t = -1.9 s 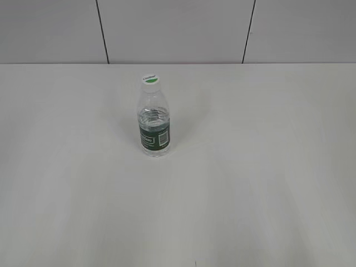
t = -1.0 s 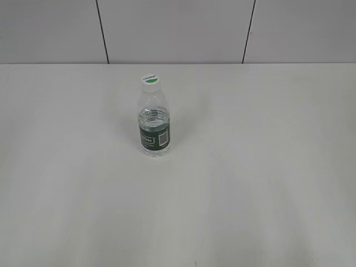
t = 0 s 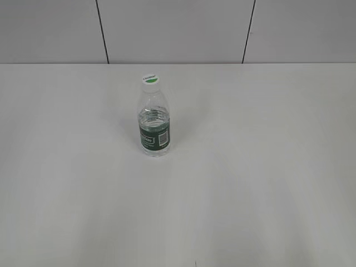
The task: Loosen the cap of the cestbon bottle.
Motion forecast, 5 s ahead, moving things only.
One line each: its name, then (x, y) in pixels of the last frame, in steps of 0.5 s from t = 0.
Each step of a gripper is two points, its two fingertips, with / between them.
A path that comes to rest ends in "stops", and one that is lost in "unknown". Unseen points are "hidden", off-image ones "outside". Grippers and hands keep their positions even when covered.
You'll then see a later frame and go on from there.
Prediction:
robot's left gripper: outside outside outside outside outside/(11, 42) (64, 59)/(75, 60) (73, 85)/(80, 88) (99, 94)/(102, 100) (102, 100)/(105, 107) (104, 105)/(106, 113) (125, 112)/(130, 127)

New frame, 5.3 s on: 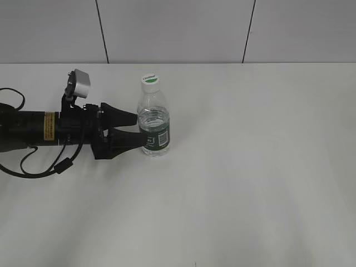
clear water bottle with green label: (154, 118) (154, 118) (154, 118) (154, 118) (155, 118) (157, 118) (157, 117) (157, 116) (160, 118) (164, 121) (165, 122)
robot's left gripper: (141, 123)/(146, 137) (145, 125)/(153, 139) (151, 118)/(156, 134) (166, 126)/(169, 142) (175, 126)/(178, 143) (176, 128)/(178, 140) (176, 127)/(178, 139) (175, 124)/(178, 135) (176, 126)/(178, 139) (183, 130)/(185, 144) (183, 130)/(185, 144)
robot's right gripper: outside outside outside outside outside outside outside outside outside outside (296, 22)/(330, 27)

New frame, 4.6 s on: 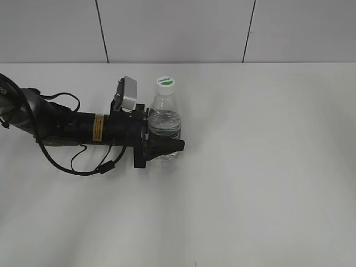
robot's right gripper: outside (286, 24)/(319, 30) (223, 46)/(254, 55) (169, 52)/(199, 60) (155, 62)/(185, 68) (153, 79)/(182, 83) (153, 79)/(178, 83) (156, 83)/(178, 85) (155, 83)/(178, 86) (156, 84)/(176, 86) (157, 85)/(174, 87)

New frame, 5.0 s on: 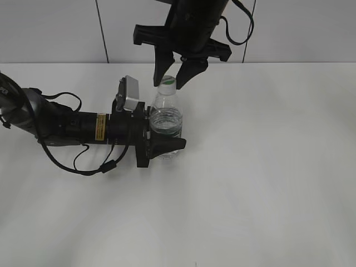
robot's right gripper: (157, 85)/(174, 87) (157, 86)/(173, 85) (158, 88)/(170, 83) (159, 90)/(167, 81) (164, 90)/(168, 80) (167, 91)/(167, 79) (171, 92)/(165, 79) (173, 92)/(163, 80) (176, 95)/(164, 79) (176, 96)/(165, 77) (166, 92)/(162, 72)

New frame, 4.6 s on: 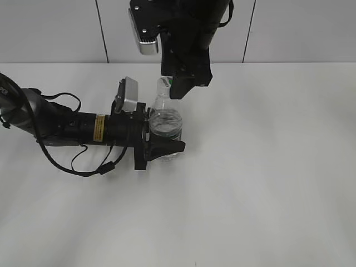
robot's right gripper: (175, 96)/(166, 77) (161, 88)/(158, 68) (144, 60)/(159, 49) (160, 55)/(185, 55) (154, 70)/(180, 73) (153, 84)/(179, 87) (153, 85)/(179, 88) (152, 85)/(179, 88) (151, 86)/(177, 88) (151, 87)/(177, 89) (153, 90)/(179, 91)

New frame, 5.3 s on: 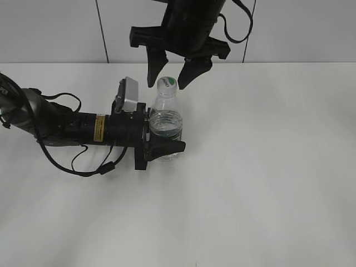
robot's right gripper: (151, 85)/(177, 87) (153, 85)/(175, 86) (153, 88)/(175, 89) (153, 86)/(174, 87) (153, 86)/(174, 87) (156, 87)/(173, 87) (158, 89)/(171, 84) (160, 92)/(166, 81) (163, 91)/(166, 79) (166, 92)/(164, 79) (167, 92)/(164, 79)

